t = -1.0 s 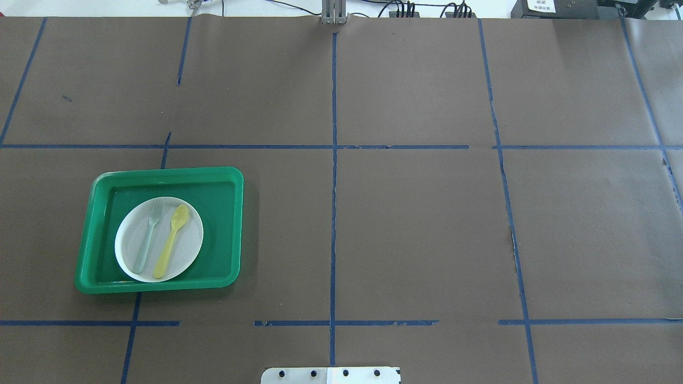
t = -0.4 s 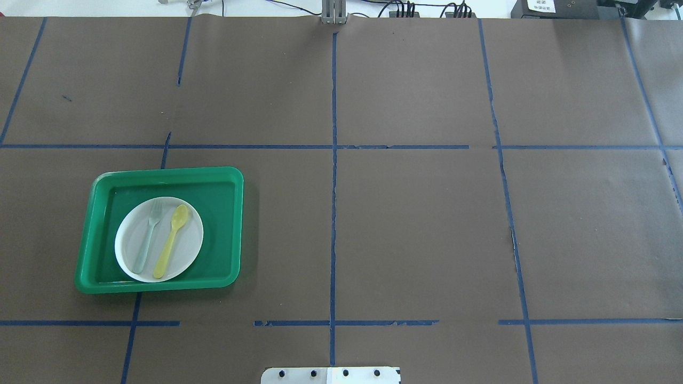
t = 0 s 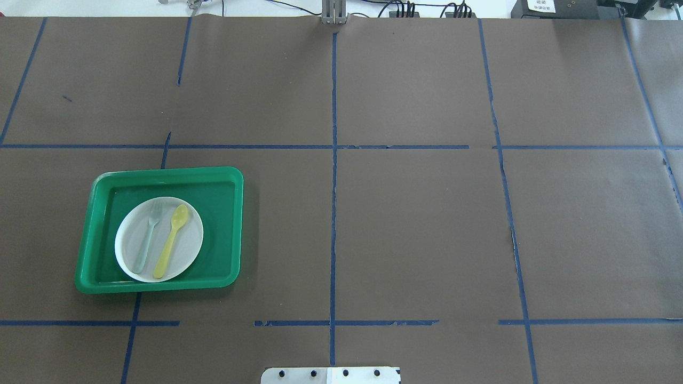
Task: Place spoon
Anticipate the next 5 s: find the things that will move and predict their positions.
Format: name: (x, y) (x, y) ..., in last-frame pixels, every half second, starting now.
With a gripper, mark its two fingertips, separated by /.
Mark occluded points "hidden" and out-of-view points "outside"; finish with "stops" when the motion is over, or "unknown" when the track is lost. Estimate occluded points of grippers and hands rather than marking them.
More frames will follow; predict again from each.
yellow plastic spoon: (171, 241) (171, 241) (171, 241) (171, 241) (171, 241) (171, 241) (171, 241) (171, 241) (171, 241) (195, 240) (208, 235)
robot's left gripper: outside outside (72, 154)/(111, 156) (144, 213)/(182, 215) (158, 231)/(192, 236) (153, 234)/(186, 240) (156, 236)/(184, 242) (168, 240)/(174, 241) (168, 240)/(174, 241) (190, 239)/(196, 240) (218, 231)/(224, 230)

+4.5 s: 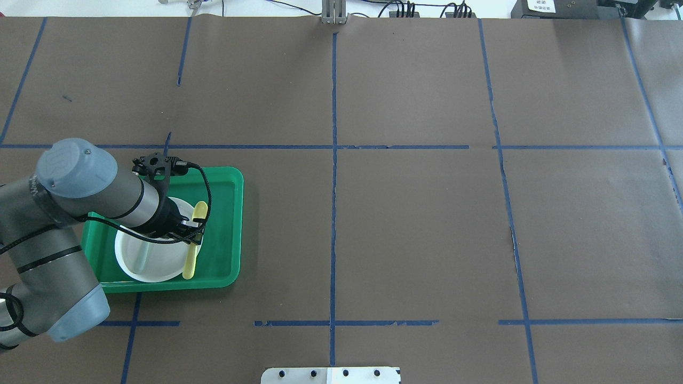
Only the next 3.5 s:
yellow plastic spoon: (195, 240) (208, 235) (222, 229) stops
robot's left gripper: (190, 239)/(196, 240) (218, 231)/(224, 230) (217, 227)/(225, 226) (188, 184)/(216, 179) (71, 120)/(103, 117) outside outside outside

